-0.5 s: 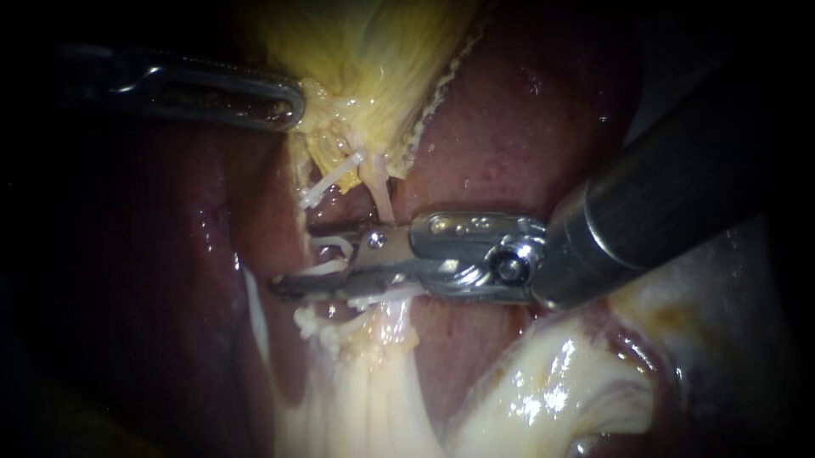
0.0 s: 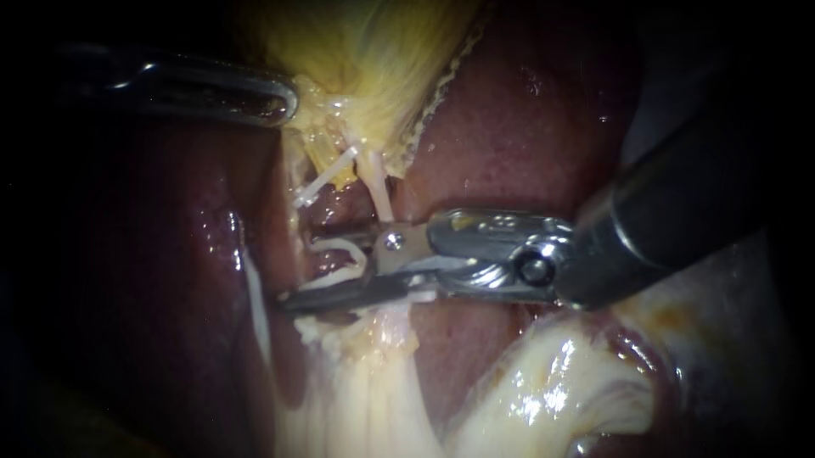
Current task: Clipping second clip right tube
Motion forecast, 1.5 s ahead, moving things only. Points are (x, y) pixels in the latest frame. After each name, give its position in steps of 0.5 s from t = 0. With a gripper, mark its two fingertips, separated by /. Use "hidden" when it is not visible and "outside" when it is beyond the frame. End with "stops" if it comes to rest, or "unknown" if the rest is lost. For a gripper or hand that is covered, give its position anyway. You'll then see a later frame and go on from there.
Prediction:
white surgical clip: (331, 263) (410, 271) (452, 251) (397, 277)
right gripper: (309, 242)/(279, 304) (368, 242)/(353, 319) (407, 218)/(396, 289) (356, 255)/(345, 320)

